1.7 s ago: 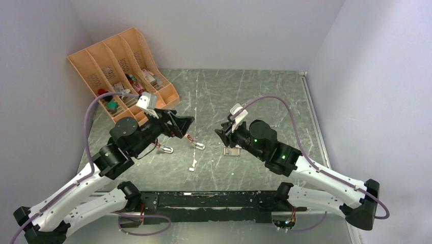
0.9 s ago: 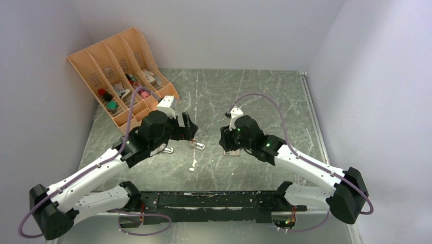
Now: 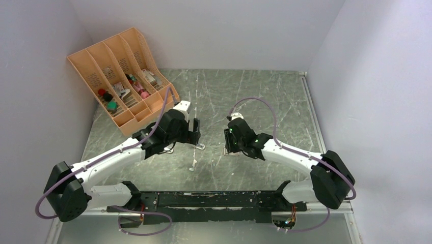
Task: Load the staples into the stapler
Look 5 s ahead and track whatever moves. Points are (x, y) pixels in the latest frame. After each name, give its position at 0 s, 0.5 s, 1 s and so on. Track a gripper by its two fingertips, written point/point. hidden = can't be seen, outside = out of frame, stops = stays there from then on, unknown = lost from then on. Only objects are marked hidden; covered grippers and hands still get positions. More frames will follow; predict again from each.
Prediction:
small silver staple strip: (192, 169) (192, 169) (192, 169) (192, 169) (192, 169) (192, 169) (194, 162) (197, 153) (198, 143) stops
robot's left gripper: (182, 130)/(200, 135) (176, 132)/(193, 134) (170, 130)/(188, 131) (160, 124)/(178, 122) (160, 121)/(178, 121) (160, 121)/(178, 121) (162, 119)/(179, 118) (168, 116)/(184, 115) (172, 115)/(186, 113) (174, 122)/(187, 120) (175, 123)/(187, 121)
robot's right gripper: (226, 146)/(231, 145) (208, 158)/(215, 151) (199, 168)/(205, 156) (197, 175)/(200, 162) (192, 174)/(193, 166) (191, 172)/(192, 169) (192, 170)/(192, 167) (199, 144)/(200, 142) stops

